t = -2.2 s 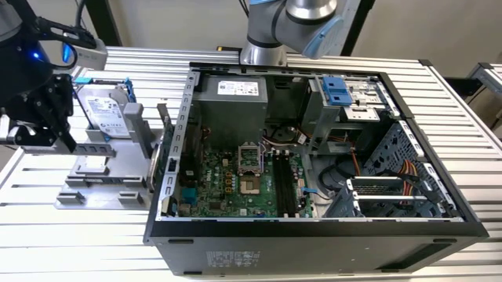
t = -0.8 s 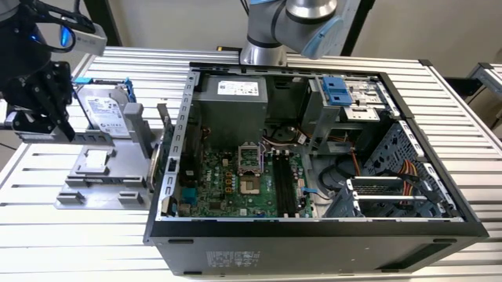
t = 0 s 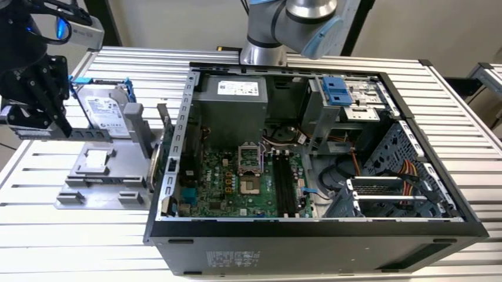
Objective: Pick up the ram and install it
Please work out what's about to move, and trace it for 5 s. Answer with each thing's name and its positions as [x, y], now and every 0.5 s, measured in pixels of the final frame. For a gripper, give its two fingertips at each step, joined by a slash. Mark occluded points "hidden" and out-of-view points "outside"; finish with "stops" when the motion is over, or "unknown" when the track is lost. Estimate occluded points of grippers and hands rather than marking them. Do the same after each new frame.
RAM stick: [63, 134] [60, 131] [57, 128] [56, 127] [56, 126] [55, 125] [54, 124] [56, 124] [59, 124] [61, 124] [64, 123]
gripper: [62, 133]/[62, 133] [60, 130]/[60, 130] [58, 127]/[58, 127] [57, 125]/[57, 125] [56, 123]/[56, 123] [55, 123]/[55, 123] [55, 123]/[55, 123] [57, 123]/[57, 123] [61, 123]/[61, 123] [64, 123]/[64, 123] [67, 123]/[67, 123]

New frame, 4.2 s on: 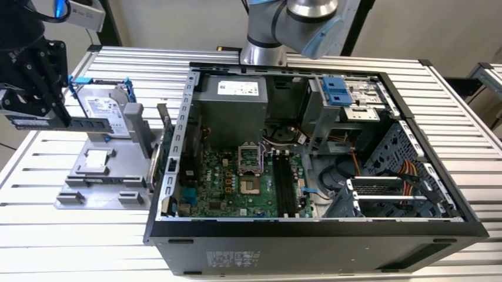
RAM stick: [60, 124] [62, 123] [65, 123] [68, 123] [70, 122] [73, 122] [76, 122] [79, 122] [82, 122] [85, 122] [89, 122]
gripper: [62, 123]/[62, 123] [65, 123]/[65, 123] [68, 123]/[68, 123] [68, 121]/[68, 121] [72, 121]/[72, 121] [75, 121]/[75, 121] [79, 121]/[79, 121] [82, 121]/[82, 121] [85, 121]/[85, 121] [88, 121]/[88, 121] [91, 122]/[91, 122]

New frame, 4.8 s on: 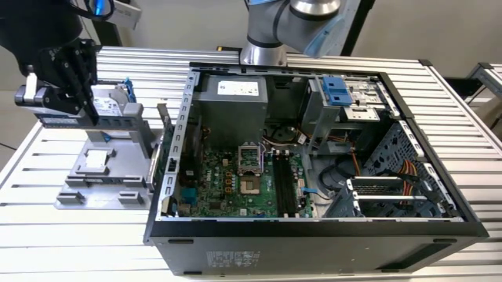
RAM stick: [87, 122] [91, 122] [95, 122] [98, 122] [102, 122] [106, 122] [109, 122] [112, 122] [114, 122] stops
gripper: [90, 122]/[90, 122] [94, 122]/[94, 122] [97, 122]/[97, 122] [102, 122]/[102, 122] [105, 122]/[105, 122] [109, 122]/[109, 122] [112, 122]/[112, 122] [115, 122]/[115, 122] [116, 122]/[116, 122] stops

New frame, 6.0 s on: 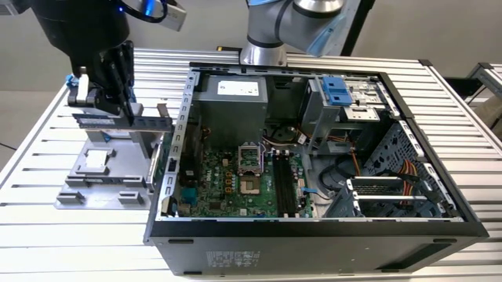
RAM stick: [123, 122] [127, 123] [130, 123] [133, 123] [135, 123] [137, 123] [139, 123] [143, 123] [147, 123] stops
gripper: [126, 122]/[126, 122] [130, 122]/[130, 122] [133, 122]/[133, 122] [136, 122]/[136, 122] [138, 122]/[138, 122] [141, 122]/[141, 122] [143, 122]/[143, 122] [147, 122]/[147, 122] [151, 123]/[151, 123] stops

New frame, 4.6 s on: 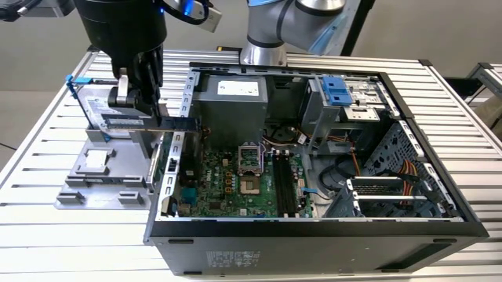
RAM stick: [151, 123] [151, 123] [154, 123] [158, 123] [163, 123] [168, 124] [171, 124] [173, 124] [177, 124] [180, 124] [183, 124]
gripper: [154, 123]/[154, 123] [154, 123]/[154, 123] [158, 123]/[158, 123] [163, 123]/[163, 123] [168, 123]/[168, 123] [172, 123]/[172, 123] [175, 123]/[175, 123] [176, 123]/[176, 123] [180, 123]/[180, 123] [183, 123]/[183, 123] [186, 123]/[186, 123]

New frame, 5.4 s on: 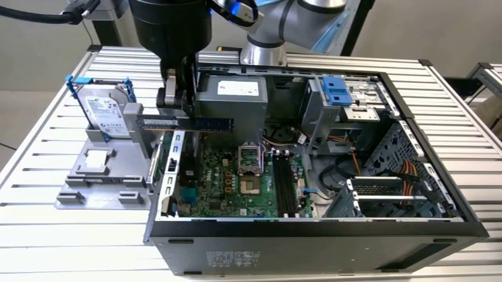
RAM stick: [186, 124] [190, 124] [194, 124] [198, 124] [202, 124] [204, 124] [205, 124] [207, 124] [209, 124] stops
gripper: [188, 123]/[188, 123] [193, 123]/[193, 123] [197, 123]/[197, 123] [201, 123]/[201, 123] [204, 123]/[204, 123] [206, 123]/[206, 123] [208, 123]/[208, 123] [209, 123]/[209, 123] [211, 123]/[211, 123] stops

